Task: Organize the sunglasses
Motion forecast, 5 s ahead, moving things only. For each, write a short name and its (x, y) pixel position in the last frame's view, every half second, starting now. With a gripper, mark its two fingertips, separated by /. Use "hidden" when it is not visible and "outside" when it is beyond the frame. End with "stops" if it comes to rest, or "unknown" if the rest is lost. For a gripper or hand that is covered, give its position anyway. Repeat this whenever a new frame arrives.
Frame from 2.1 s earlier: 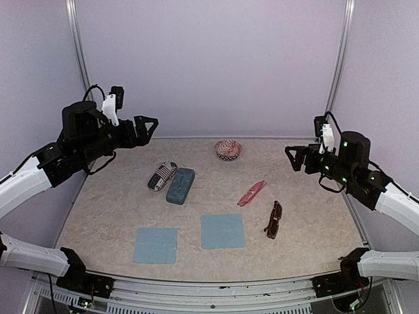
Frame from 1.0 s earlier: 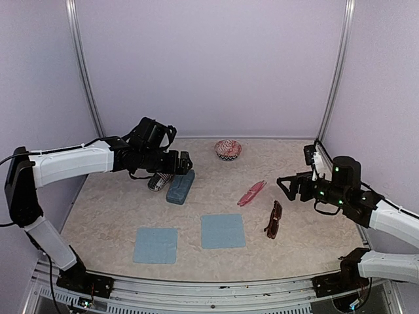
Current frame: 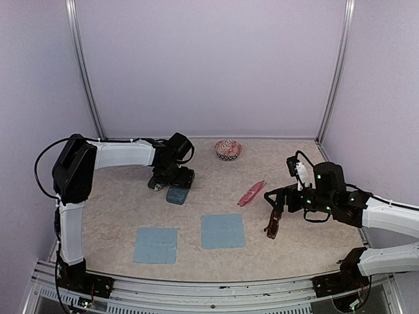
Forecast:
blue-grey glasses case with green lining: (181, 186) (181, 186) (181, 186) (189, 185) (210, 178) (230, 172) (234, 171) (235, 171) (235, 172) (238, 173) (248, 177)
robot's left gripper: (167, 182)/(189, 185) (171, 185)/(190, 188) (172, 186)/(189, 189) (176, 184)/(193, 186) (203, 179)/(218, 177) (224, 176)/(236, 172) (228, 175)/(238, 171) (230, 177)/(238, 172) (229, 178)/(238, 172) (230, 178)/(238, 172) (239, 177)/(244, 170)
robot's right gripper: (265, 196)/(284, 190) (265, 196)/(284, 190) (265, 196)/(285, 190) (264, 197)/(283, 191) (251, 196)/(267, 191) (236, 184)/(250, 179) (235, 177)/(247, 175) (236, 179)/(249, 178) (238, 179)/(251, 180) (244, 182)/(259, 183) (252, 190)/(269, 191)

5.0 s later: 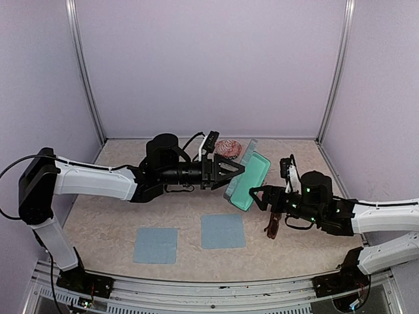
blue-grey glasses case with green lining: (248, 177) (250, 176) (238, 188) (225, 201) (213, 220) (205, 238) (204, 249) (205, 250) (206, 245) (212, 233) (213, 203)
robot's left gripper: (239, 177)/(244, 169) (240, 176)/(244, 169) (230, 172)/(235, 167) (217, 189)/(223, 185) (207, 214)/(213, 213) (197, 231)/(202, 232) (197, 240)/(200, 242) (200, 238)/(204, 241) (200, 237)/(204, 238) (195, 190)/(206, 190) (160, 139)/(177, 132)
robot's right gripper: (251, 190)/(268, 191) (255, 187)/(272, 186) (267, 180)/(286, 173) (261, 186)/(279, 167) (249, 207)/(256, 180) (241, 234)/(234, 200) (225, 237)/(217, 212) (219, 236)/(215, 225) (218, 233)/(217, 228) (227, 219)/(226, 215) (227, 193)/(227, 189)

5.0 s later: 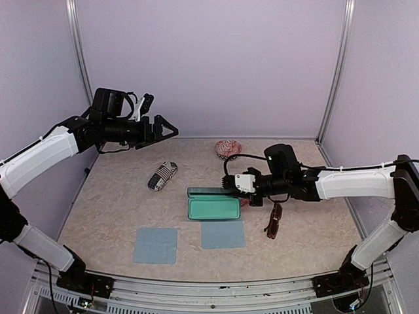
blue-grey glasses case with green lining: (213, 203) (208, 197) (206, 203) (202, 202) (203, 194) stops
robot's left gripper: (160, 139)/(177, 132) (154, 142)/(172, 132) (156, 146)/(174, 136) (158, 151)/(175, 140) (158, 151)/(175, 141) (159, 152)/(176, 142) (161, 155)/(177, 145) (161, 155)/(177, 144) (150, 146)/(169, 139) (129, 149)/(149, 143) (123, 154)/(144, 151)
robot's right gripper: (227, 193)/(227, 189) (221, 187)/(220, 183) (219, 190)/(219, 187) (216, 191)/(215, 188) (216, 183)/(216, 180) (215, 183)/(215, 180) (214, 183)/(214, 178) (213, 183)/(214, 172) (224, 150)/(230, 139) (241, 180)/(250, 174) (237, 216)/(246, 213)

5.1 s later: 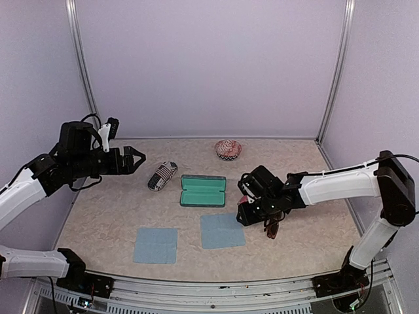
robot's left gripper: (123, 159)/(145, 157) (125, 165)/(146, 165) (125, 167)/(146, 167) stops
robot's right gripper: (237, 219)/(247, 217) (234, 226)/(243, 225) (233, 226)/(240, 225) (237, 225)/(237, 225) (245, 223)/(245, 223) (233, 220)/(233, 220) (222, 225)/(222, 225) (216, 225)/(216, 225) (211, 226)/(211, 226) (202, 232)/(207, 230) (215, 233)/(223, 231)

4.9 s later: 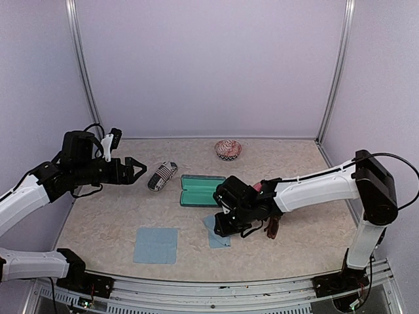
light blue cleaning cloth: (217, 232) (216, 232) (216, 232) (216, 232) (216, 232) (216, 233) (217, 234) (223, 241) (235, 257) (239, 261) (242, 264)
robot's left gripper: (125, 169)/(145, 168) (126, 169)/(146, 169) (126, 169)/(146, 169) (126, 169)/(146, 169) (126, 170)/(146, 170) (126, 170)/(146, 170) (126, 170)/(146, 170) (139, 175)/(158, 177) (196, 197)/(214, 209) (232, 223)/(242, 235) (240, 240)/(243, 245)
robot's right gripper: (215, 232)/(222, 230) (214, 237)/(223, 235) (209, 240)/(216, 238) (206, 244)/(212, 241) (214, 239)/(222, 236) (219, 242)/(228, 240) (222, 245)/(227, 244) (238, 252)/(238, 252) (251, 271)/(251, 271) (258, 273)/(258, 273) (260, 273)/(260, 273)

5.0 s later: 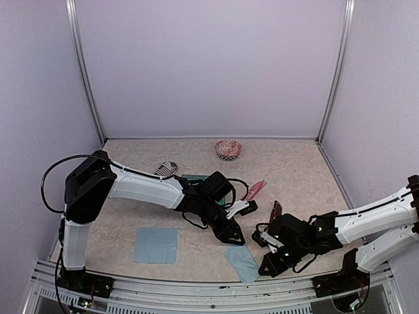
light blue cleaning cloth: (242, 264) (242, 264) (242, 264) (242, 260) (241, 253) (234, 244) (229, 238) (234, 232) (240, 232) stops
robot's left gripper: (240, 239)/(244, 245) (238, 245)/(241, 249) (243, 245)/(244, 248) (246, 242)/(247, 244) (240, 236)/(240, 236) (222, 226)/(223, 226) (204, 225)/(204, 225) (203, 220)/(206, 221) (218, 214)/(229, 219) (222, 217)/(232, 225) (227, 220)/(232, 224)
robot's right gripper: (260, 273)/(260, 273) (260, 273)/(260, 273) (260, 273)/(260, 273) (260, 270)/(260, 270) (259, 258)/(259, 258) (250, 243)/(250, 243) (234, 234)/(234, 234) (253, 229)/(253, 229) (258, 230)/(258, 230) stops

